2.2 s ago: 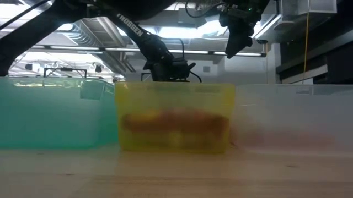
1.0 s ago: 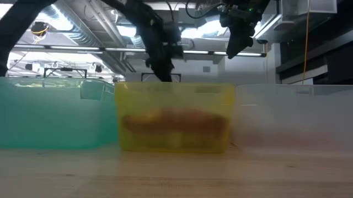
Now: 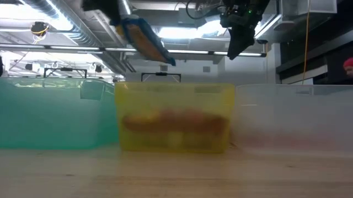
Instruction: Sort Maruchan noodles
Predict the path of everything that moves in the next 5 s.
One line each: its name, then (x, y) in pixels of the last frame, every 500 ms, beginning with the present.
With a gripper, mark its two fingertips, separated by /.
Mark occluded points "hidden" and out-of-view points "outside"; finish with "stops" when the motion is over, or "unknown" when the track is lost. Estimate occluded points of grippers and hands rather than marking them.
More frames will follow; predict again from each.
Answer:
blue noodle packet: (145, 41) (114, 51) (101, 56) (94, 68) (80, 92) (66, 116) (58, 131) stops
robot's left gripper: (120, 23)/(120, 23) (89, 24)/(89, 24) (68, 25)/(68, 25) (61, 37)/(61, 37) (60, 37)/(60, 37) (60, 39)/(62, 36) (78, 41)/(80, 39) (95, 58)/(96, 59) (102, 70)/(102, 71) (92, 104)/(90, 106) (91, 109)/(89, 110)

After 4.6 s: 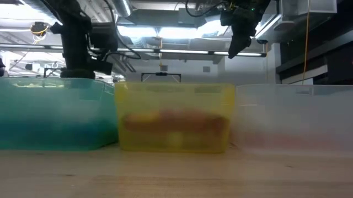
orange noodle packet: hidden hidden hidden hidden hidden hidden (129, 91) (143, 69) (156, 46) (161, 39) (160, 41)
robot's left gripper: (88, 108)/(86, 109) (88, 112)/(85, 112) (89, 116)/(87, 116) (89, 128)/(86, 128) (90, 128)/(90, 128) (95, 118)/(95, 118) (113, 82)/(113, 82) (144, 42)/(144, 42) (149, 26)/(149, 26) (148, 27)/(148, 27) (145, 32)/(145, 32)
robot's right gripper: (230, 52)/(231, 56) (230, 52)/(231, 56) (230, 52)/(231, 56) (229, 52)/(230, 56) (229, 52)/(229, 56) (229, 53)/(230, 56) (230, 56)/(232, 58) (241, 65)/(245, 65) (254, 72)/(256, 80) (247, 61)/(247, 62) (238, 64)/(238, 64)

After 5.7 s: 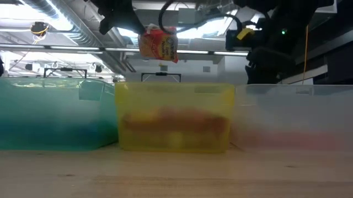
orange noodle packet: (158, 44) (170, 41) (182, 37) (229, 29) (256, 39) (269, 55) (279, 66) (291, 79) (286, 89) (275, 95) (281, 99)
clear plastic bin: (298, 118) (298, 118) (298, 118) (298, 118) (298, 118) (298, 118) (298, 118) (298, 118) (294, 119) (288, 119) (288, 119)
robot's left gripper: (145, 32)/(145, 32) (145, 31)/(145, 31) (166, 22)/(166, 22) (211, 10)/(211, 10) (257, 6)/(257, 6) (247, 37)/(247, 37) (257, 42)/(257, 42) (265, 51)/(265, 51) (264, 59)/(275, 48) (246, 60)/(257, 48) (220, 50)/(227, 36)
robot's right gripper: (243, 104)/(243, 104) (238, 82)/(238, 82) (255, 22)/(255, 22) (262, 19)/(262, 19) (262, 19)/(262, 19) (263, 19)/(263, 19) (264, 20)/(264, 20) (264, 21)/(264, 21) (266, 22)/(266, 22) (263, 29)/(263, 29) (249, 48)/(249, 48)

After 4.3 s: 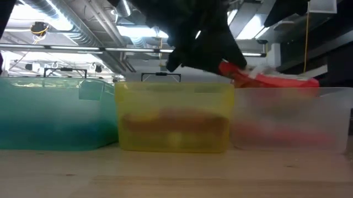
orange noodle packet: (273, 93) (279, 98) (284, 102) (287, 105) (286, 105) stops
robot's left gripper: (234, 73)/(244, 65) (247, 60)/(258, 46) (168, 25)/(171, 16) outside (154, 0)/outside (154, 40)/(157, 38) (134, 84)/(137, 83) (131, 110)/(132, 111) (132, 118)/(132, 121) (135, 125)/(134, 127) (135, 125)/(135, 125)
robot's right gripper: (267, 24)/(267, 24) (256, 45)/(256, 45) (241, 54)/(241, 54) (244, 87)/(244, 87) (228, 87)/(228, 87) (237, 13)/(237, 14) (250, 22)/(251, 28) (248, 35)/(250, 39) stops

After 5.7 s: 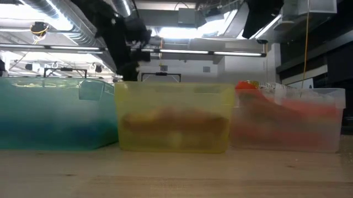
red noodle packet: hidden hidden (176, 37) (179, 62) (175, 83) (177, 96) (178, 101) stops
robot's left gripper: (139, 96)/(139, 96) (151, 59)/(151, 59) (164, 39)/(164, 39) (161, 65)/(161, 65) (159, 73)/(159, 73) (158, 83)/(158, 83) (147, 83)/(144, 81) (147, 61)/(144, 61) (132, 77)/(130, 76) (114, 106)/(107, 107) (120, 115)/(112, 117)
robot's right gripper: (244, 36)/(248, 37) (250, 39)/(256, 38) (246, 45)/(251, 44) (251, 62)/(255, 62) (250, 67)/(254, 67) (250, 67)/(254, 67) (250, 67)/(253, 67) (250, 67)/(253, 67) (246, 65)/(250, 66) stops

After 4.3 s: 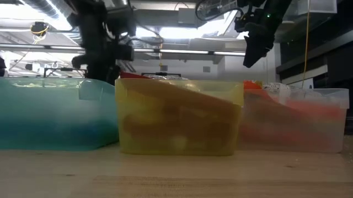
red noodle packet: hidden hidden hidden hidden hidden hidden (138, 81) (154, 57) (161, 23) (167, 24) (179, 39)
robot's left gripper: (115, 100)/(110, 100) (118, 109)/(110, 110) (121, 124)/(114, 126) (122, 124)/(117, 126) (122, 124)/(122, 124) (126, 106)/(126, 106) (133, 73)/(133, 73) (146, 37)/(146, 37) outside outside outside

